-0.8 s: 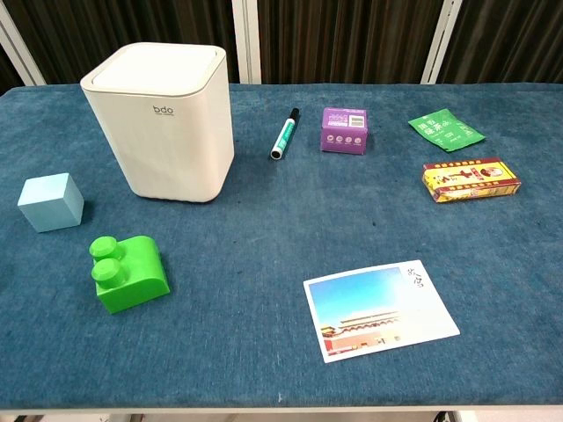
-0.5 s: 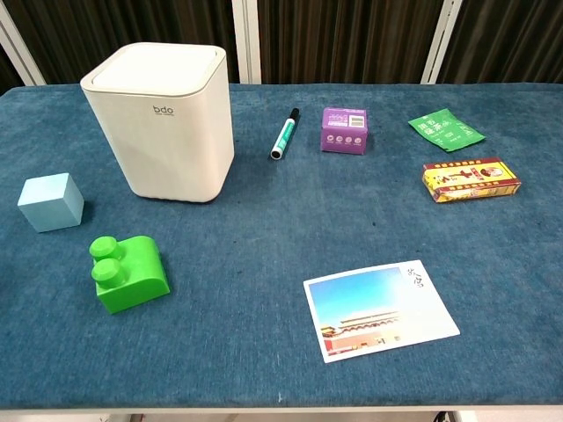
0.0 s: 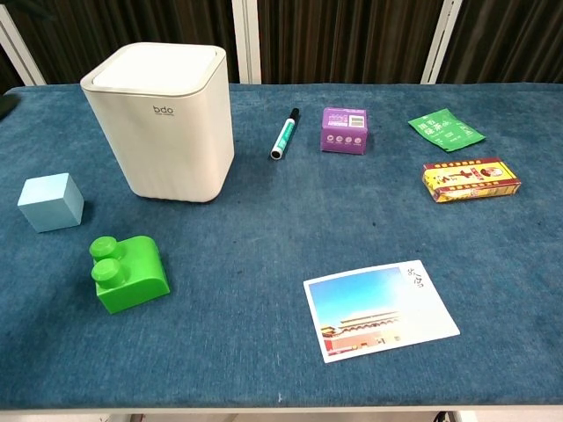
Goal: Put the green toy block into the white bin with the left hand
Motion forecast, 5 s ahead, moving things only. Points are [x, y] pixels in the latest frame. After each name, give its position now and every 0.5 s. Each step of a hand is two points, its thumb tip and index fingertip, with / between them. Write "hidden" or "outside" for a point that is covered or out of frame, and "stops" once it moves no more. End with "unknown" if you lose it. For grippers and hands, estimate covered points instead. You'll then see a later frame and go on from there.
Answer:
green toy block: [129, 273] [129, 273] [129, 273] [129, 273] [129, 273] [129, 273] [129, 267] [112, 189] [115, 82] [146, 33] hidden
white bin lid: [156, 68] [156, 68] [163, 48] [169, 32] stops
left robot hand: [18, 98]/[53, 18] [118, 115]/[153, 23] [121, 84]/[141, 10] [111, 103]/[126, 24] [64, 293]/[108, 146] [93, 331]/[128, 209] [115, 309]/[137, 222] [109, 225]/[117, 151] [119, 118]/[115, 46] [162, 62]/[149, 0] [174, 68]/[158, 0]

